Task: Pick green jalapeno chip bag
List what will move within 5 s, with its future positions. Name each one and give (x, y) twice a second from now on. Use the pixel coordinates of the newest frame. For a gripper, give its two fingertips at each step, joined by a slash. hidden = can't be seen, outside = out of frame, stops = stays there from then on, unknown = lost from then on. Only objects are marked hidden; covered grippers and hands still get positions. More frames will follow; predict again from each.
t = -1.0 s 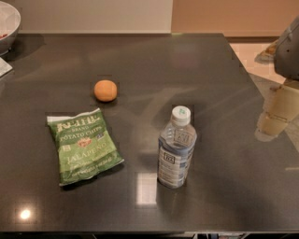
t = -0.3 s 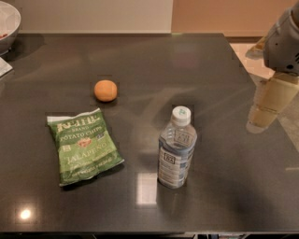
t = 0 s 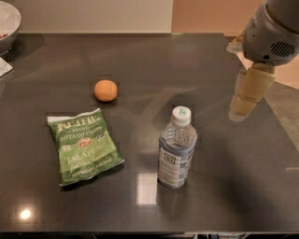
robot gripper: (236, 118)/(230, 48) (204, 106)/(199, 42) (176, 100)/(170, 40) (152, 105)/(142, 45) (137, 121)/(120, 59) (124, 136)/(102, 74) (114, 144)/(89, 85) (105, 149)/(79, 94) (100, 150)/(74, 100) (97, 148)/(76, 110) (93, 146)/(78, 120)

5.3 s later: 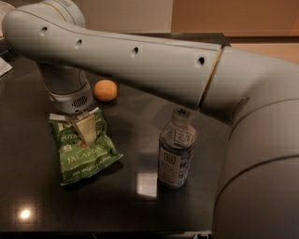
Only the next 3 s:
green jalapeno chip bag: (85, 147) (88, 148) (94, 139) (101, 125) (107, 108) (112, 92) (115, 78)
robot gripper: (91, 145)/(79, 126) (91, 139)/(83, 126) (95, 129)/(88, 118) (101, 116)/(94, 105) (107, 99)/(100, 90) (111, 84)/(105, 74) (115, 70)/(109, 61)

